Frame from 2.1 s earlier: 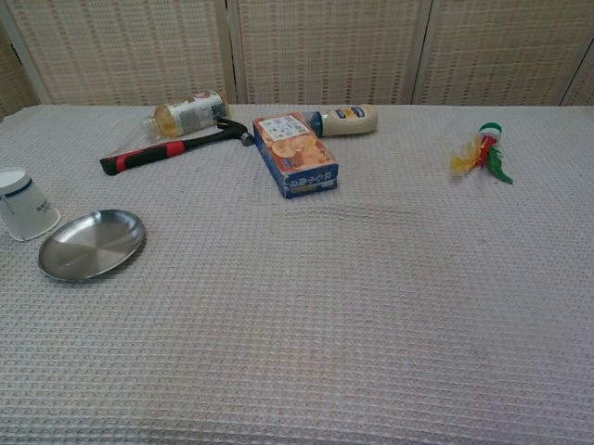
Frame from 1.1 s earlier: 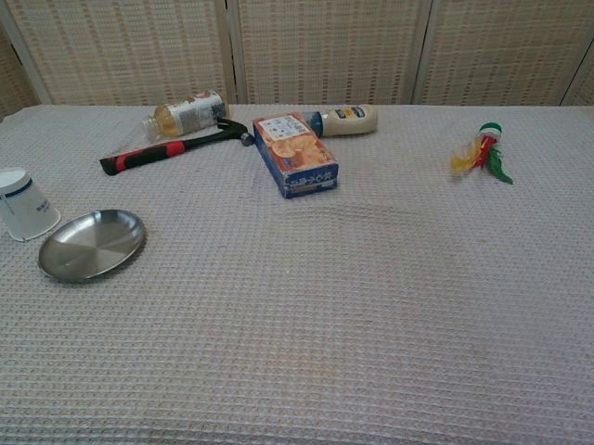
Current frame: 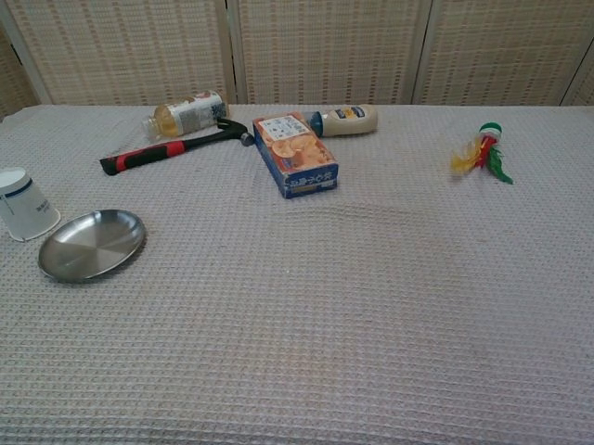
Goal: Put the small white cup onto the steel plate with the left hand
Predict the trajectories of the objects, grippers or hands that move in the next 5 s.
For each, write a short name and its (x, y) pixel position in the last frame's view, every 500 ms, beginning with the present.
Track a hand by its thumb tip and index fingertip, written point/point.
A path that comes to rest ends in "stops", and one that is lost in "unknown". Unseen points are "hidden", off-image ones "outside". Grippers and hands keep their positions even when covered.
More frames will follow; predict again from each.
small white paper cup: (26, 204) (26, 204) (26, 204) (26, 204) (26, 204) (26, 204) (26, 204) (26, 204) (29, 205) (28, 205) (34, 190)
small white die: hidden hidden hidden hidden (74, 239) (89, 247) stops
left robot hand: outside outside outside outside (71, 248)/(83, 232) (71, 243)/(107, 179) (1, 195)/(23, 122) (5, 200)/(28, 150) (13, 199)/(31, 169) (11, 199)/(31, 168) (11, 185)/(31, 150)

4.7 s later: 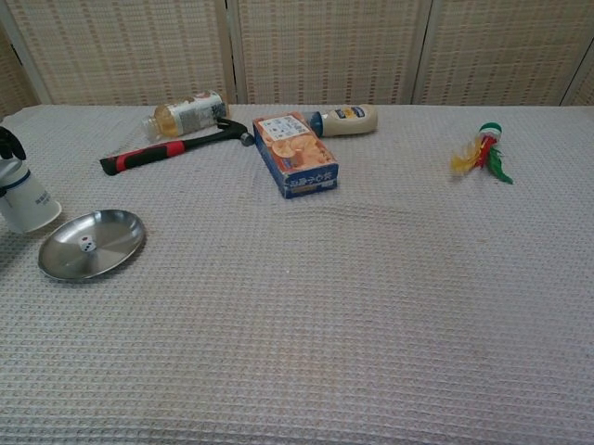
small white paper cup: (26, 196) (40, 185) (72, 217) (58, 219) (71, 233) (59, 223) (49, 213) (55, 220) (52, 214) (58, 220) (50, 218)
round steel plate: (92, 245) (92, 245) (92, 245) (82, 243) (78, 244) (73, 238) (66, 235) (65, 237) (62, 237) (61, 236) (62, 242)
small white die: (87, 243) (87, 243) hidden hidden hidden hidden hidden hidden (59, 235) hidden hidden
left robot hand: (6, 191)/(24, 159) (14, 181)/(35, 144) (54, 211)/(76, 176) (42, 213)/(64, 179) (57, 227)/(81, 194) (46, 217)/(67, 185) (36, 208)/(55, 176) (41, 213)/(62, 181) (40, 207)/(60, 176) (46, 213)/(66, 182) (40, 211)/(60, 180)

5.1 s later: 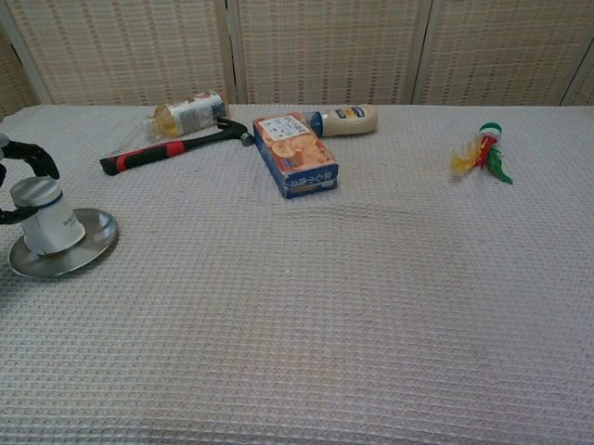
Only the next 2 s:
small white paper cup: (47, 216) (39, 200) hidden hidden (1, 235)
left robot hand: (37, 210)/(58, 178) (27, 194)/(47, 161) outside outside outside

